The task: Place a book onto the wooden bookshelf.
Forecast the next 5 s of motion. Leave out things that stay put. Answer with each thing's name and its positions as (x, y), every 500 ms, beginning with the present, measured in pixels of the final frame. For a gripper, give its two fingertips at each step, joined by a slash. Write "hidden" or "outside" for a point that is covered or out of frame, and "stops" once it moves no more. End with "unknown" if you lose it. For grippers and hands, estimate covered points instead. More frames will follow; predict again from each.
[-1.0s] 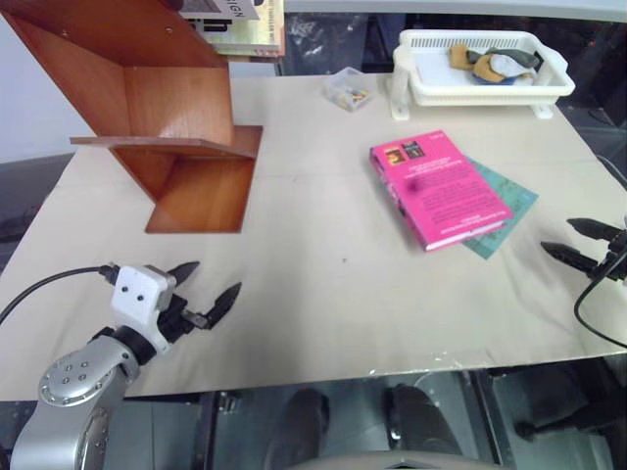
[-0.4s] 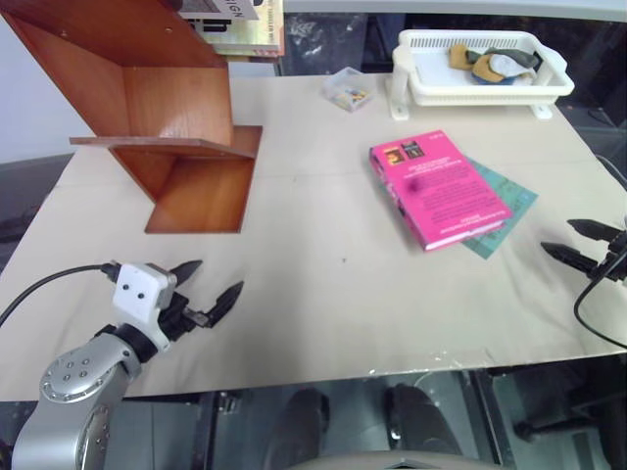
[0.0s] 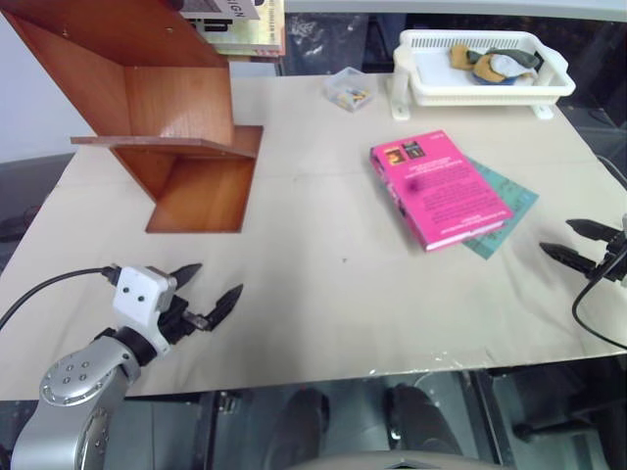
pink hardcover book: (439, 189) (439, 189) (439, 189) (439, 189) (439, 187) (437, 175) (436, 164) (452, 140) (430, 121) (344, 97) (295, 86)
left gripper: (203, 263)/(243, 284) (204, 262)/(244, 283) (292, 214)/(324, 226) (367, 200)/(391, 200) (403, 197)/(415, 182) (404, 189)/(415, 174) (405, 181)/(414, 165) (418, 151)/(436, 143) (408, 122)/(426, 105) (330, 96)/(350, 80) (279, 81)/(299, 73)
right gripper: (565, 221)/(539, 243) (565, 221)/(539, 243) (571, 237)/(556, 265) (579, 242)/(561, 277) (585, 244)/(563, 277) (591, 241)/(568, 274) (596, 237)/(573, 271) (594, 227)/(572, 261) (584, 202)/(564, 233) (559, 172)/(550, 197) (543, 156)/(536, 177)

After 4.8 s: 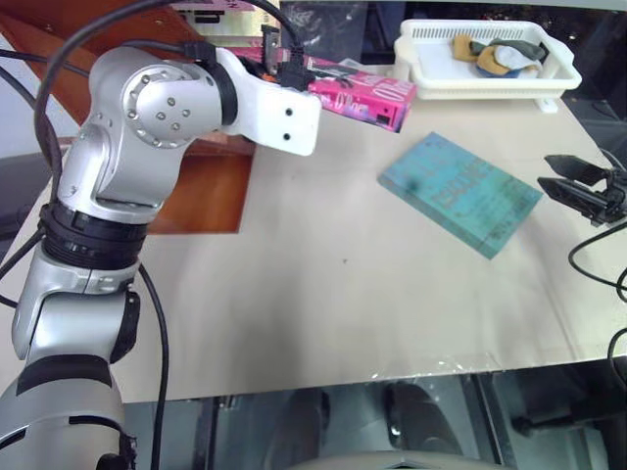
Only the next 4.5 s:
pink hardcover book: (312, 84) (271, 88) (231, 91) (187, 102) (173, 104) (160, 105) (144, 107) (138, 119) (139, 127) (139, 127)
left gripper: (300, 83)/(320, 68) (248, 78)/(266, 81) (196, 73)/(212, 95) (145, 78)/(162, 115) (133, 81)/(149, 115) (120, 83)/(136, 116) (105, 85)/(120, 117) (97, 79)/(114, 132) (99, 88)/(121, 158) (101, 112)/(131, 185)
right gripper: (544, 158)/(537, 179) (541, 154)/(534, 175) (539, 151)/(532, 170) (541, 135)/(539, 154) (548, 109)/(544, 127) (555, 83)/(550, 99) (550, 81)/(545, 91) (548, 85)/(543, 92) (553, 90)/(549, 98) (561, 97)/(558, 104)

